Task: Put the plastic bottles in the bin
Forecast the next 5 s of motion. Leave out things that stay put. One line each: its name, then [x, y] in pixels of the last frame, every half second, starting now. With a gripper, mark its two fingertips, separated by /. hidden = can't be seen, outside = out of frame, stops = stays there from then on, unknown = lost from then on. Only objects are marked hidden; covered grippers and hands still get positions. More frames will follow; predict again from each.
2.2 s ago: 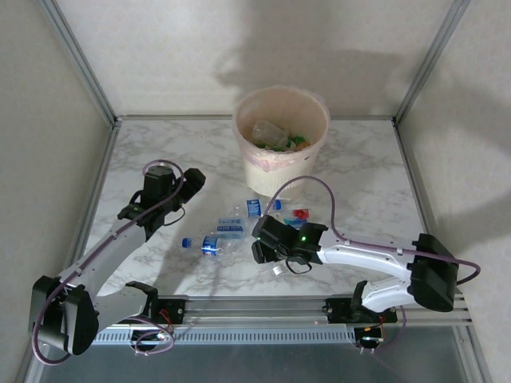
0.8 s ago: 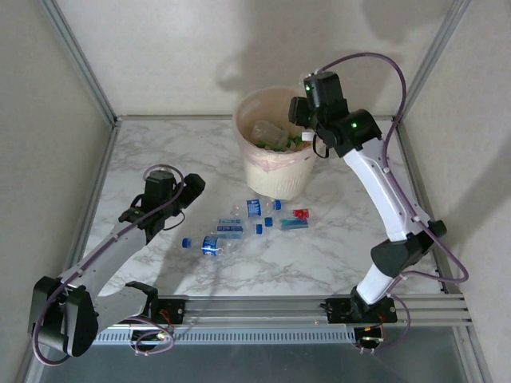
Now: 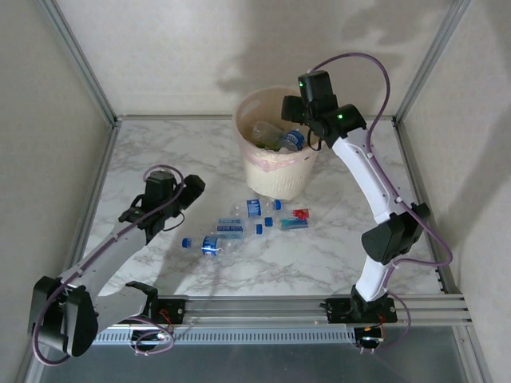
round bottle with blue cap and label: [211, 245] [211, 245] [211, 245] [210, 246] [209, 247] [210, 247] [210, 248] [208, 247] [215, 218] [237, 150] [257, 122]
robot's left gripper: [184, 198]/[199, 183] [183, 216]/[199, 201] [189, 240]/[206, 224] [189, 245]/[207, 227] [183, 242]/[199, 224] [163, 220]/[179, 199] [152, 209]/[168, 187] [150, 215]/[165, 194] [150, 212]/[165, 192] [177, 203]/[195, 188] [183, 198]/[201, 185]
robot's right gripper: [291, 106]/[318, 110] [276, 129]/[305, 129] [257, 176]/[283, 173] [255, 178]/[281, 176] [235, 203]/[261, 197] [213, 257]/[236, 242] [202, 256]/[222, 240] [205, 257]/[218, 245] [194, 240]/[207, 229] [205, 175]/[223, 168] [273, 98]/[291, 101]

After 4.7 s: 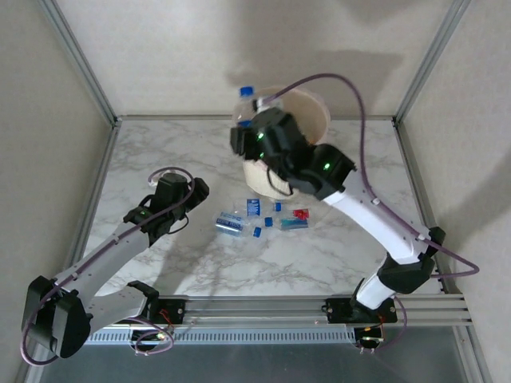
round bottle with blue cap and label: [246, 123] [264, 121] [282, 120] stops
square bottle with blue cap and label: [236, 226] [236, 226] [236, 226] [236, 226] [236, 226] [236, 226] [236, 226] [236, 227] [235, 229] [240, 213] [244, 196]
robot's left gripper: [183, 200]/[201, 186] [183, 198]/[201, 184] [185, 199]/[204, 185] [185, 201]/[203, 185] [197, 222]/[213, 204] [213, 234]/[227, 213] [212, 225]/[224, 203] [215, 227]/[227, 210] [215, 224]/[225, 211] [217, 196]/[226, 183] [229, 182]/[238, 171]
robot's right gripper: [237, 132]/[257, 131] [285, 101]/[302, 105] [287, 107]/[314, 111] [296, 124]/[323, 130] [287, 194]/[312, 196] [285, 200]/[310, 204] [283, 200]/[307, 203] [282, 201]/[306, 205] [278, 207]/[301, 209] [243, 213]/[267, 211] [229, 203]/[251, 201]

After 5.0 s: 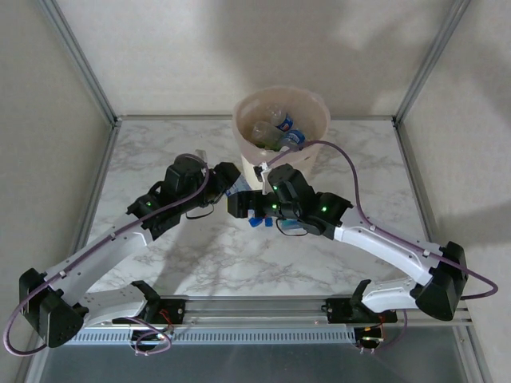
square bottle with blue cap and label: [244, 196] [254, 161] [263, 125] [269, 130] [275, 135] [277, 138] stops
bottle with red and teal label: [289, 219] [289, 219] [289, 219] [289, 219] [289, 219] [289, 219] [289, 219] [289, 219] [289, 220] [290, 222] [296, 231]
robot's left gripper: [229, 182]/[238, 171] [230, 182]/[243, 167] [195, 155]/[211, 137] [198, 172]/[217, 156] [199, 172]/[218, 156] [196, 173]/[214, 157] [195, 189]/[212, 173] [195, 203]/[211, 187] [195, 202]/[210, 185] stops
robot's right gripper: [229, 203]/[251, 201] [232, 200]/[247, 198] [250, 131]/[268, 132] [264, 114]/[283, 113] [263, 122]/[291, 118] [307, 150]/[333, 153] [304, 211]/[329, 226] [297, 208]/[316, 228] [292, 205]/[310, 226] [292, 210]/[310, 230] [299, 219]/[314, 235]

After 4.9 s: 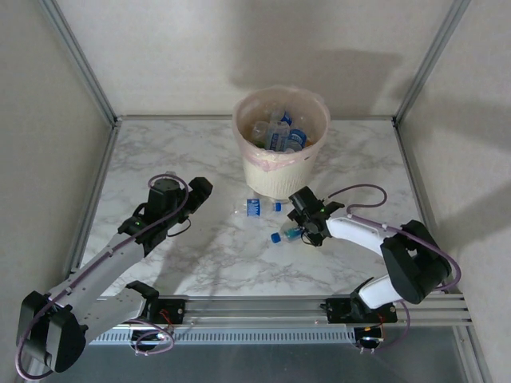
bottle with red and teal label: [294, 230] [305, 233] [320, 209] [325, 145] [311, 113] [307, 121] [304, 129] stops
robot's left gripper: [193, 201]/[207, 184] [192, 201]/[207, 184] [192, 201]/[206, 184] [193, 202]/[208, 185] [194, 202]/[209, 185] [195, 202]/[209, 185] [204, 207]/[216, 190] [211, 219]/[222, 201] [216, 223]/[226, 202] [225, 218]/[233, 195] [238, 217]/[244, 196]
robot's right gripper: [297, 218]/[312, 234] [304, 222]/[316, 233] [323, 209]/[336, 219] [331, 105]/[349, 111] [302, 92]/[323, 92] [296, 94]/[324, 93] [310, 97]/[326, 100] [306, 110]/[319, 112] [303, 109]/[316, 112] [310, 134]/[327, 137] [320, 160]/[337, 164]

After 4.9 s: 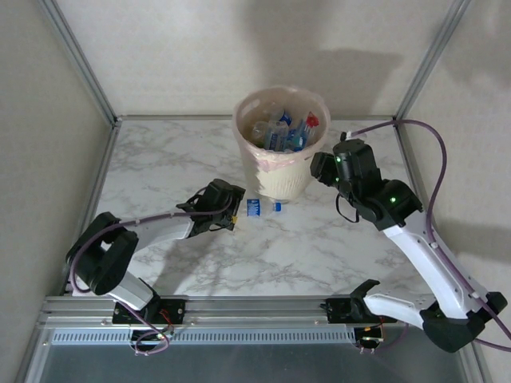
round bottle with blue cap and label: [257, 207] [257, 209] [257, 211] [255, 205] [252, 192] [248, 182] [240, 93] [277, 85] [283, 95] [288, 105] [294, 116]
robot's left gripper: [236, 216]/[243, 195] [241, 219]/[248, 199] [241, 218]/[248, 203] [237, 207]/[247, 195] [233, 189]/[243, 179] [231, 176]/[241, 167] [220, 102]/[224, 85] [256, 94]/[262, 77] [255, 98]/[267, 72] [242, 87]/[254, 69] [196, 130]/[209, 117]
robot's right gripper: [318, 159]/[335, 163] [320, 164]/[336, 169] [322, 166]/[338, 171] [295, 171]/[314, 173] [262, 191]/[284, 187] [267, 179]/[293, 176] [306, 149]/[334, 158] [323, 157]/[349, 169] [326, 159]/[353, 172] [328, 148]/[345, 156] [318, 114]/[329, 119]

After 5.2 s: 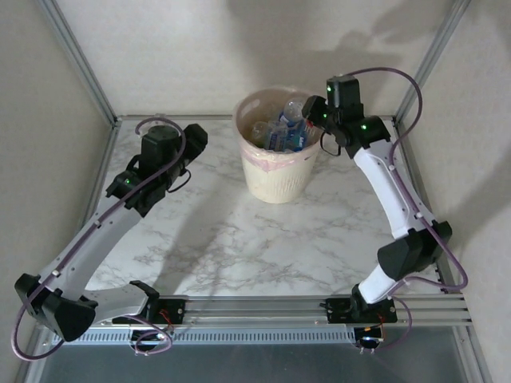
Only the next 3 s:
round bottle with blue cap and label: [292, 115] [284, 115] [283, 121] hidden hidden hidden [284, 124]
robot's left gripper: [186, 143]/[199, 130] [180, 152]/[193, 139] [179, 154]/[192, 141] [179, 156]/[193, 143] [154, 153]/[177, 134] [133, 194]/[160, 180] [129, 192]/[155, 179]
robot's right gripper: [309, 107]/[319, 112] [276, 97]/[286, 101] [264, 106]/[276, 108] [253, 110]/[279, 112] [326, 122]/[362, 132] [370, 199]/[397, 215] [377, 194]/[401, 211]

